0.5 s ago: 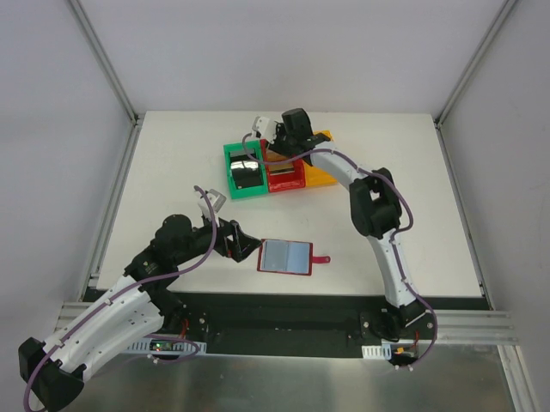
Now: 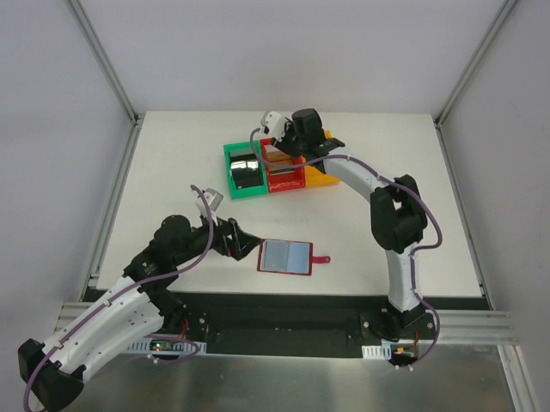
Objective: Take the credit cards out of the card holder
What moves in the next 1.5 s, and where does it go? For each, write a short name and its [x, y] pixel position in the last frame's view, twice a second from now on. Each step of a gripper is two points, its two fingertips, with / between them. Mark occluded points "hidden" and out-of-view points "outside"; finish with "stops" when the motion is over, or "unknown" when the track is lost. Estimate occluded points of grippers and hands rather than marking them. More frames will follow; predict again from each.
robot's left gripper: [240, 226]/[260, 238] [228, 218]/[253, 218] stops
robot's right gripper: [287, 145]/[291, 136] [297, 150]/[308, 142] [299, 161]/[311, 154] [296, 164]/[308, 159]

